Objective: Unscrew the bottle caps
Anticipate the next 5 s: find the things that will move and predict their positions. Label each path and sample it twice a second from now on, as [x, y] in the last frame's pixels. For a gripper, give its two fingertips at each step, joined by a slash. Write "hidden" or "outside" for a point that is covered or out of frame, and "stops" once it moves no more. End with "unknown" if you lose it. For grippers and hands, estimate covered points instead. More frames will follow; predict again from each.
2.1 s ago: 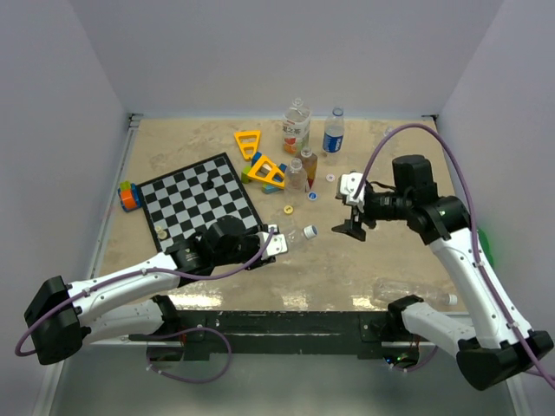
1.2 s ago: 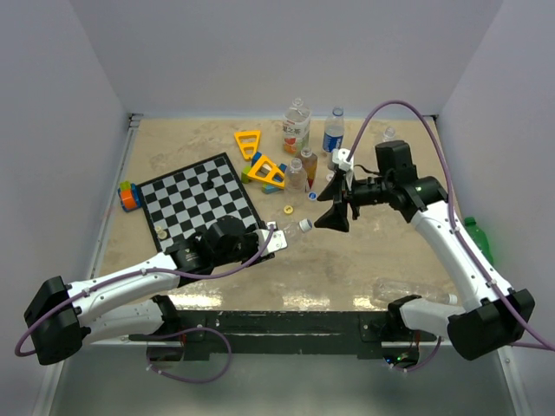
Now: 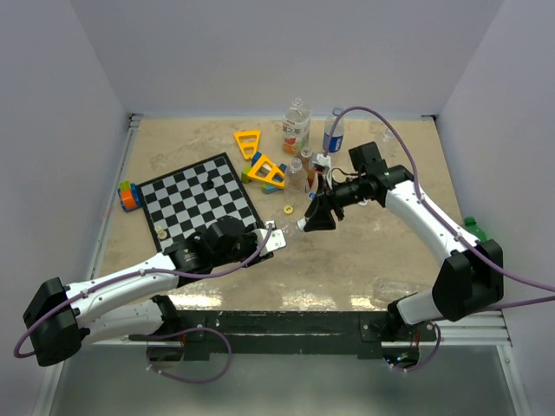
white and blue bottle cap: [303, 224] [303, 225] [312, 227] stops
robot's left gripper: [264, 237]/[269, 251] [265, 237]/[270, 252] [274, 237]/[277, 251] stops
robot's right gripper: [304, 229]/[305, 216] [304, 228]/[303, 221] [315, 230]/[311, 220] [317, 234]/[314, 225] [320, 237]/[314, 222] [327, 236]/[322, 208] [339, 237]/[338, 207] [336, 240]/[335, 209] [333, 239]/[330, 209] [323, 222]/[325, 198] [311, 227]/[312, 209]

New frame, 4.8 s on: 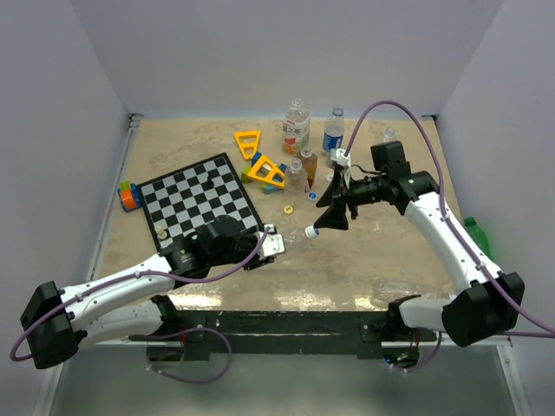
clear plastic bottle: [284, 242] [282, 239] [280, 236] [280, 236] [282, 237] [284, 238] [284, 237] [281, 232] stops
white and blue bottle cap: [311, 232] [309, 229] [306, 225] [307, 225] [311, 226] [314, 228] [314, 225] [306, 218] stops
robot's left gripper: [272, 241]/[276, 256] [271, 239]/[275, 254] [268, 236]/[272, 250] [266, 234]/[271, 249] [270, 236]/[274, 250] [275, 235]/[279, 250] [275, 234]/[278, 249] [267, 231]/[272, 245] stops
robot's right gripper: [315, 224]/[316, 205] [308, 229]/[308, 212] [306, 226]/[306, 214] [306, 225]/[305, 219] [311, 228]/[309, 220] [318, 229]/[314, 221] [322, 230]/[316, 210] [333, 221]/[334, 191] [313, 217]/[316, 196] [304, 221]/[306, 205] [304, 218]/[304, 211]

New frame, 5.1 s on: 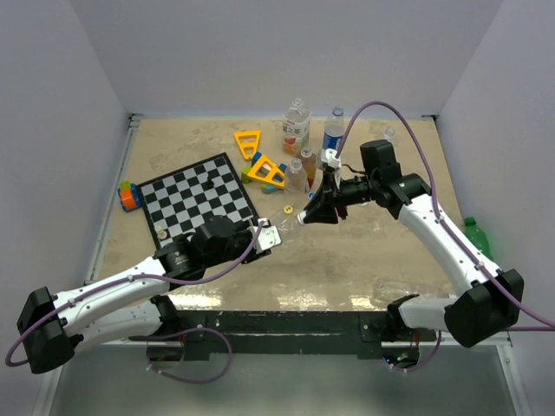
robot's right gripper: [304, 219]/[304, 211] [313, 224]/[309, 214] [315, 228]/[311, 219] [319, 237]/[313, 209] [309, 223]/[316, 196] [305, 223]/[309, 208] [307, 222]/[307, 217] [315, 222]/[312, 214] [315, 227]/[311, 219] [324, 236]/[316, 212] [317, 233]/[320, 197]

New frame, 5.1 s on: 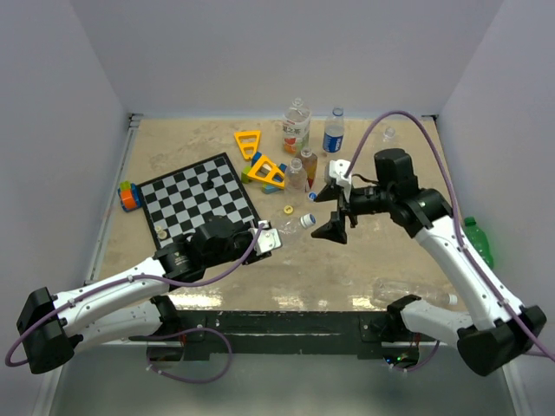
white and blue bottle cap: [308, 220] [307, 220] [307, 222] [307, 223] [308, 222] [316, 215] [332, 205] hidden hidden hidden hidden
robot's right gripper: [312, 233]/[315, 200] [308, 233]/[310, 208] [307, 229]/[307, 214] [308, 227]/[307, 219] [312, 225]/[308, 215] [319, 223]/[314, 215] [336, 204]/[337, 194] [379, 208]/[384, 202] [377, 204]/[382, 198] [375, 203]/[385, 193] [362, 213]/[369, 179]

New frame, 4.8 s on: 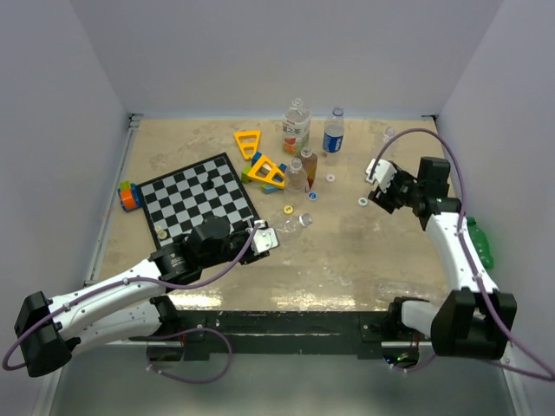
clear plastic bottle: [282, 233] [302, 232] [311, 228] [316, 225] [330, 212] [387, 184] [402, 173] stops
robot's left gripper: [268, 230]/[273, 245] [294, 233]/[298, 248] [309, 230]/[313, 244] [310, 228]/[316, 248] [266, 204]/[284, 237] [240, 209]/[262, 238] stops
robot's right gripper: [373, 197]/[383, 179] [333, 238]/[327, 201] [324, 241]/[316, 210] [320, 228]/[317, 214] [345, 202]/[349, 189] [395, 175]/[405, 167] [408, 165]/[419, 159] [408, 164]/[419, 158] [403, 164]/[417, 157] [402, 165]/[419, 155] [406, 158]/[428, 145]

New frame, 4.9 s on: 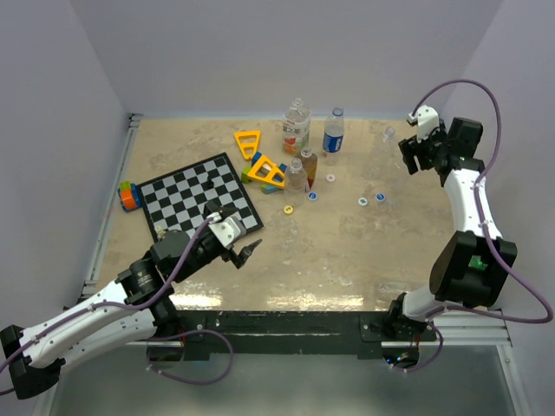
green plastic bottle: [478, 244] hidden hidden hidden hidden hidden hidden hidden [363, 234] [359, 218] [345, 209]
robot's left gripper: [239, 209]/[261, 238] [238, 209]/[261, 238] [238, 209]/[261, 238] [238, 209]/[261, 238] [238, 209]/[261, 239] [238, 209]/[261, 239] [239, 210]/[261, 239] [239, 210]/[261, 239] [239, 210]/[261, 239] [245, 215]/[265, 245] [269, 226]/[283, 257]
robot's right gripper: [405, 159]/[427, 146] [421, 160]/[446, 146] [454, 212]/[480, 202] [460, 239]/[486, 231] [462, 247]/[487, 239] [458, 247]/[476, 239] [413, 245]/[422, 230] [368, 237]/[371, 220] [356, 247]/[359, 225] [358, 244]/[361, 227] [338, 220]/[337, 199]

